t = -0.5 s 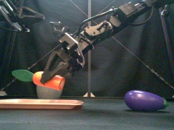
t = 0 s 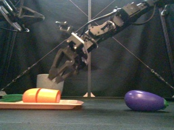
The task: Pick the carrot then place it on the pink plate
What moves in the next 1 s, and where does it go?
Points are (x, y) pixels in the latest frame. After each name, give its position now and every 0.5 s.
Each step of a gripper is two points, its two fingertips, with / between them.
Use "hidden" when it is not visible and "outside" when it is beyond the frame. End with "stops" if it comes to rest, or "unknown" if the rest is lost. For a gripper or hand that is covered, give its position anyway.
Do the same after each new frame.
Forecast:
orange toy carrot with green leaves: (35, 96) (29, 96) (29, 96)
right black gripper: (50, 79)/(57, 83) (84, 30)/(85, 37) (123, 7)/(118, 16)

